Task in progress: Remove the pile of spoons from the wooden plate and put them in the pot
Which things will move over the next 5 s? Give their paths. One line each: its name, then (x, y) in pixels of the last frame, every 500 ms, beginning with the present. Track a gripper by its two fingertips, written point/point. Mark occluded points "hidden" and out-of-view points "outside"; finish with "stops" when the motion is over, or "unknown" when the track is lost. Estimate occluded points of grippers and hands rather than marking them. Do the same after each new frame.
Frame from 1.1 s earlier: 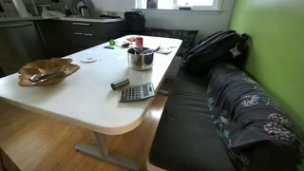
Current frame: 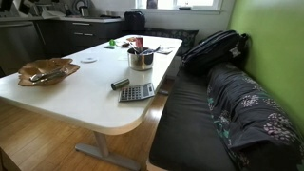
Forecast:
pile of metal spoons: (48, 76) (48, 76) (48, 76) (48, 76) (48, 76) (48, 76) (48, 76) (51, 72) (64, 57) (83, 44) (102, 34)
single metal spoon: (48, 78) (48, 78) (48, 78) (48, 78) (48, 78) (48, 78) (48, 78) (49, 78) (54, 75) (55, 75) (56, 75)
gripper: (24, 13)/(6, 11) (17, 20)/(2, 17) (35, 52)/(24, 49) (44, 65)/(32, 62) (65, 66)/(55, 64) (67, 67)/(61, 65) (65, 71)/(64, 70) (64, 68)/(64, 68) (62, 45)/(61, 45) (66, 36)/(65, 36) (102, 12)/(101, 12)

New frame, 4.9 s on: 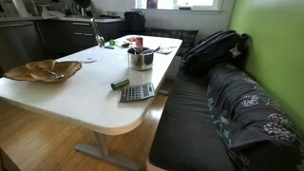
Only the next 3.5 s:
pile of metal spoons: (97, 34) (115, 33) (132, 34) (142, 39) (143, 41) (140, 47) (140, 50) (140, 51)
gripper: (92, 17)/(92, 17) (106, 14)/(106, 14) (128, 19)/(128, 19) (141, 25)/(141, 25) (142, 26)/(142, 26) (140, 35)/(140, 35) (140, 39)/(140, 39) (141, 31)/(136, 30)

